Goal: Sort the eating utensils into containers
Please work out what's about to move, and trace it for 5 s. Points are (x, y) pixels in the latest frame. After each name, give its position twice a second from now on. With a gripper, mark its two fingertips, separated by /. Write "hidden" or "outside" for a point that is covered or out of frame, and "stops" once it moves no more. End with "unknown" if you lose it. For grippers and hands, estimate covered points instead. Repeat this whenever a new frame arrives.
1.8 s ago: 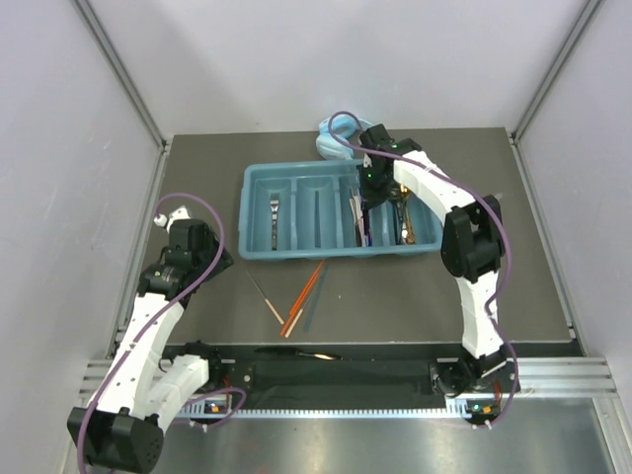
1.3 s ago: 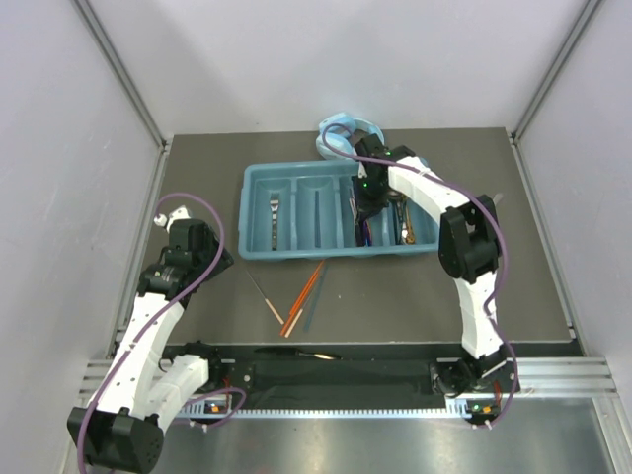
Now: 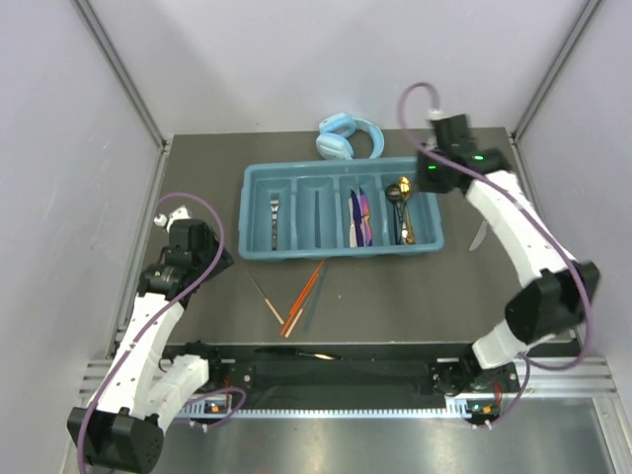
silver table knife: (486, 221) (486, 221) (485, 220) (481, 214) (477, 208) (476, 206) (476, 203) (472, 200) stops
robot's right gripper: (415, 187)/(425, 188) (470, 226)/(477, 230) (476, 238)/(484, 243) (478, 228)/(485, 234) (441, 213)/(448, 217) (473, 186)/(482, 190) (464, 228)/(471, 232) (453, 216)/(462, 219) (448, 190)/(456, 194) (453, 193)/(464, 197) (475, 192)/(492, 198)

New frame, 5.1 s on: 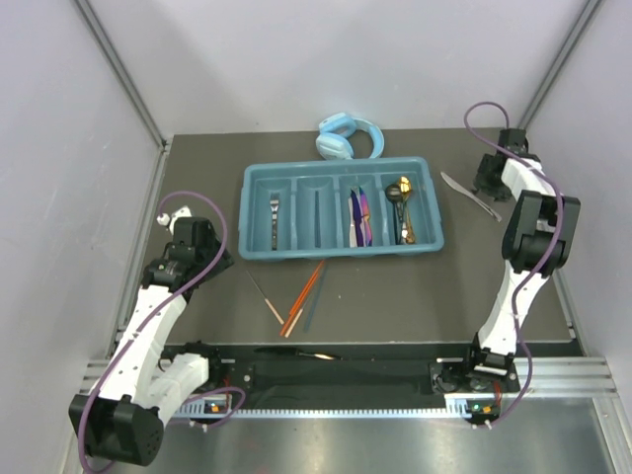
silver table knife: (470, 196) (470, 196) (470, 197) (471, 198) (471, 199) (474, 199) (475, 198) (475, 196) (475, 195) (472, 200) (465, 214)
robot's right gripper: (477, 193)/(494, 199) (479, 198)/(496, 205) (471, 208)/(486, 216) (471, 213)/(486, 222) (465, 200)/(480, 207) (471, 208)/(485, 212) (472, 203)/(483, 205) (472, 200)/(476, 201) (469, 202)/(477, 204) (472, 207)/(473, 208) (462, 224)/(463, 224)

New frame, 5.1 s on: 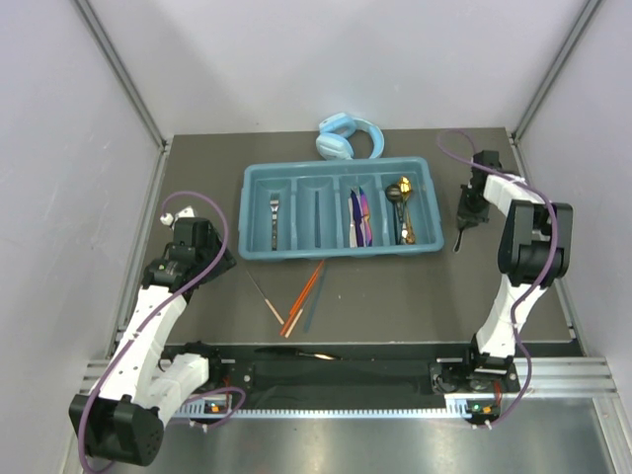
silver table knife: (463, 217) (462, 223) (461, 225) (466, 225) (468, 225) (467, 225) (466, 225) (465, 226) stops
robot's right gripper: (462, 228)/(462, 228) (461, 232)/(462, 233) (461, 232)/(462, 232) (464, 223)/(464, 224) (467, 214)/(467, 214) (457, 224)/(465, 226) (457, 234)/(466, 236) (465, 234)/(465, 234) (465, 235)/(466, 236) (468, 234)/(469, 235) (467, 229)/(467, 229)

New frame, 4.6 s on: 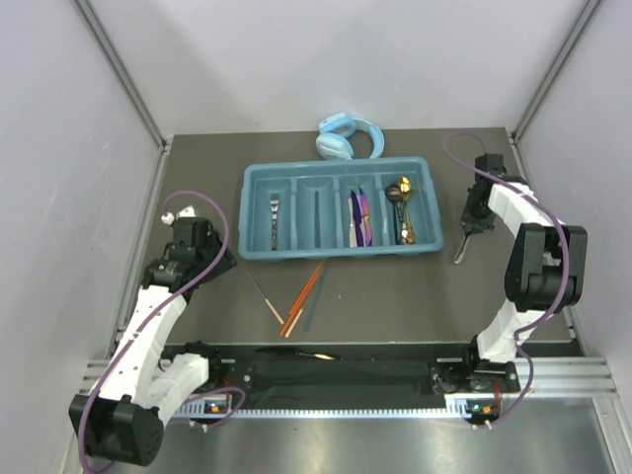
silver table knife: (469, 230) (464, 231) (461, 231) (461, 231) (460, 232) (460, 237) (460, 239) stops
robot's right gripper: (469, 232)/(470, 232) (465, 231)/(465, 231) (457, 235)/(468, 237) (461, 238)/(462, 238) (461, 238)/(462, 238) (460, 246)/(460, 246) (461, 242)/(462, 242) (463, 240)/(463, 240) (455, 233)/(466, 235) (452, 239)/(463, 242) (451, 242)/(460, 244)

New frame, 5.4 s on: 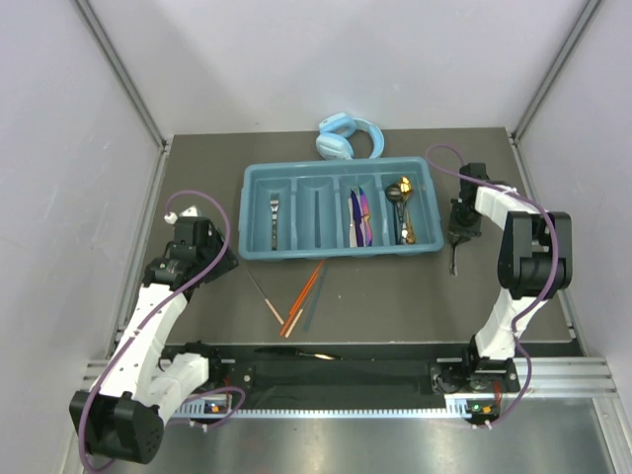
robot's right gripper: (456, 243)/(456, 243) (459, 245)/(459, 245) (463, 244)/(464, 244) (464, 238)/(465, 238) (459, 243)/(460, 243) (461, 238)/(461, 239) (457, 242)/(457, 242) (445, 238)/(452, 240) (439, 243)/(450, 245) stops

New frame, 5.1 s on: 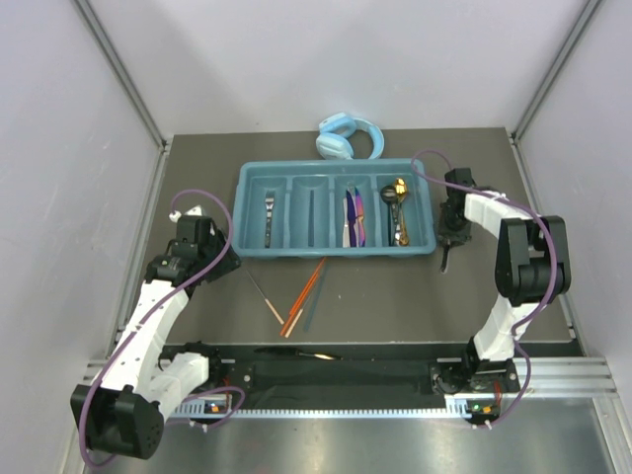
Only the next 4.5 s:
silver table knife: (447, 239) (453, 247) (459, 253) (460, 253) (460, 253) (460, 253) (460, 253) (460, 253) (456, 254) (448, 256)
robot's right gripper: (446, 245)/(451, 246) (454, 251)/(454, 251) (458, 250)/(458, 250) (452, 250)/(466, 252) (457, 254)/(473, 259) (453, 253)/(466, 257) (453, 252)/(464, 255) (458, 254)/(467, 256) (461, 256)/(461, 256) (449, 256)/(450, 256)

